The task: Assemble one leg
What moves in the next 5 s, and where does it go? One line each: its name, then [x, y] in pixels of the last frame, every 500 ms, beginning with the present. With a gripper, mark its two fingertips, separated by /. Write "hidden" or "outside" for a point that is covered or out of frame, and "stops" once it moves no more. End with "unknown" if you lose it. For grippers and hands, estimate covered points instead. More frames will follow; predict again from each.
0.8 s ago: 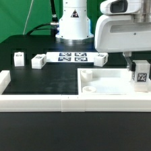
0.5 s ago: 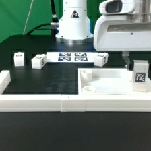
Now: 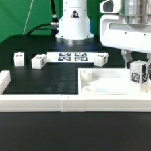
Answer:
gripper: [133, 70]/[145, 72] [137, 68]/[143, 73] [136, 67]/[145, 74] [132, 68]/outside [128, 70]/outside [128, 72]/outside [134, 72]/[148, 72] [134, 71]/[147, 73] [136, 70]/[144, 74] [140, 70]/[141, 74] [140, 69]/[141, 75]

